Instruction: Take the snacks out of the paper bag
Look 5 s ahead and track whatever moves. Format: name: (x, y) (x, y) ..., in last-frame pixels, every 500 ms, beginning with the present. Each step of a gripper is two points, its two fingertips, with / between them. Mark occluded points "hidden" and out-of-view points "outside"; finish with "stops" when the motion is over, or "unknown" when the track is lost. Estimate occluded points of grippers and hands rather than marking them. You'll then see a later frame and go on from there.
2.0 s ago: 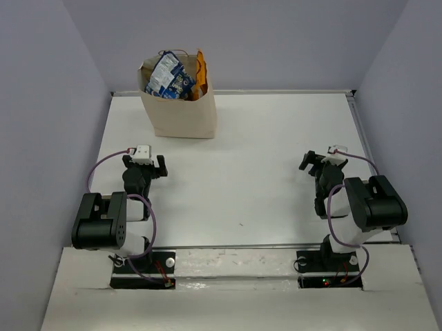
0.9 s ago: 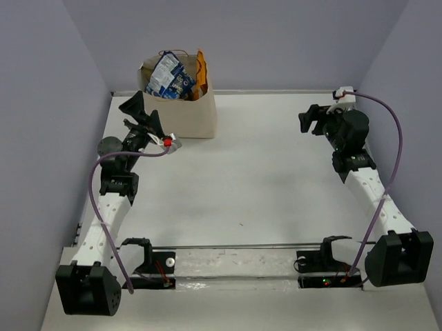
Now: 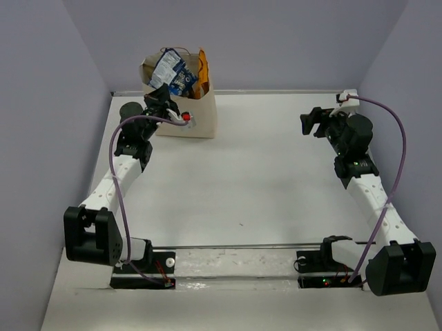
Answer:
paper bag: (180, 95) (179, 116) (186, 143) (186, 145) (186, 145) stops
orange Kettle chip bag: (202, 81) (204, 103) (213, 132) (211, 135) (212, 125) (239, 88) (351, 98) (296, 140) (308, 155) (308, 155) (311, 151)
brown and light blue chip bag: (168, 83) (168, 110) (177, 136) (175, 137) (174, 138) stops
blue Kettle chip bag: (172, 76) (175, 103) (183, 141) (179, 153) (177, 154) (177, 155) stops
robot's left gripper: (167, 85)/(167, 85) (180, 115)/(180, 115) (185, 136)/(185, 136) (182, 142)/(182, 142) (179, 143)/(179, 143) (177, 143)/(177, 143) (179, 142)/(179, 142) (178, 142)/(178, 142) (177, 143)/(177, 143) (173, 146)/(173, 146) (172, 147)/(172, 147)
robot's right gripper: (300, 115)/(321, 112) (287, 112)/(305, 109) (223, 91)/(238, 85) (203, 123)/(217, 119) (201, 116)/(201, 116) (260, 33)/(260, 33) (322, 91)/(322, 91) (314, 136)/(314, 136) (328, 153)/(351, 158) (233, 110)/(254, 96) (182, 148)/(192, 131)

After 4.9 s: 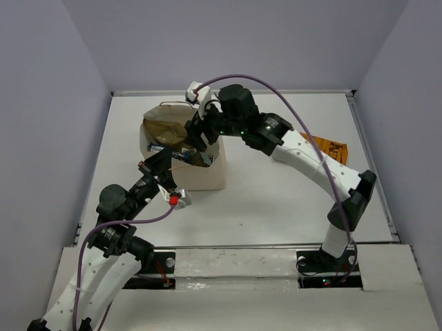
brown and light blue chip bag: (173, 142) (174, 139) (193, 81) (255, 37) (308, 61) (274, 115) stops
robot's left gripper: (172, 147)/(172, 147) (172, 147)/(172, 147) (171, 146)/(171, 146) (171, 145)/(171, 145) (171, 144)/(171, 144) (167, 143)/(170, 147) (165, 144)/(175, 163) (140, 150)/(159, 169) (106, 98)/(138, 109) (117, 118)/(145, 122) (133, 134)/(148, 135)
robot's right gripper: (184, 140)/(194, 123) (183, 141)/(183, 140) (179, 94)/(179, 94) (317, 14)/(317, 14) (276, 79)/(276, 79) (246, 125)/(262, 118) (240, 98)/(262, 92) (215, 106)/(236, 93) (191, 115)/(206, 101) (185, 132)/(199, 118) (161, 163)/(174, 149)

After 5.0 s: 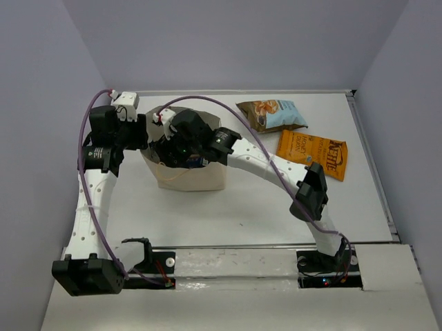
paper bag: (184, 149) (182, 150) (181, 151) (180, 153) (179, 154) (178, 156) (180, 161) (183, 163) (186, 158) (187, 157) (181, 142)
blue Kettle chip bag: (180, 159) (175, 130) (180, 92) (204, 131) (228, 171) (239, 188) (249, 194) (263, 201) (264, 199) stops
dark purple snack bag: hidden hidden (189, 170) (188, 170) (188, 170) (187, 171) (187, 173) (186, 175) (187, 173) (187, 169) (175, 136)
robot's left gripper: (133, 134)/(147, 135) (142, 134)/(142, 134) (138, 135)/(138, 135) (134, 135)/(134, 135) (134, 140)/(134, 140) (137, 144)/(137, 144) (138, 149)/(138, 149) (156, 151)/(156, 151) (157, 148)/(157, 148) (153, 147)/(153, 147) (143, 135)/(143, 135)
robot's right gripper: (161, 163)/(174, 149) (165, 148)/(165, 148) (194, 74)/(194, 74) (257, 102)/(257, 102) (244, 168)/(263, 153) (195, 124)/(204, 114) (189, 166)/(192, 163) (197, 185)/(213, 172) (184, 184)/(200, 169) (195, 172)/(195, 171) (188, 146)/(189, 145)

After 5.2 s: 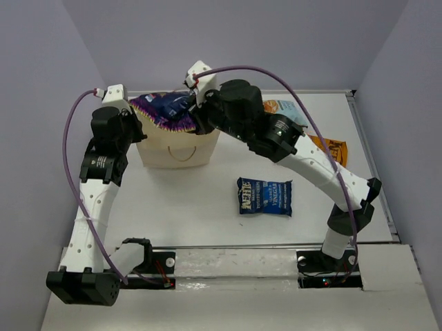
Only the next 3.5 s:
dark purple snack bag: (166, 112) (243, 59) (254, 146) (250, 154) (247, 159) stops
robot's left gripper: (140, 123)/(140, 123) (142, 119)/(142, 119) (145, 118)/(145, 118) (143, 115)/(143, 115) (129, 101)/(152, 101) (112, 93)/(140, 94) (69, 130)/(98, 125) (85, 154)/(111, 150)
robot's right gripper: (188, 108)/(189, 106) (263, 63)/(265, 62) (264, 142)/(266, 141) (234, 155)/(252, 149) (233, 136)/(256, 128) (260, 117)/(284, 117) (357, 145)/(376, 162) (357, 161)/(375, 179)

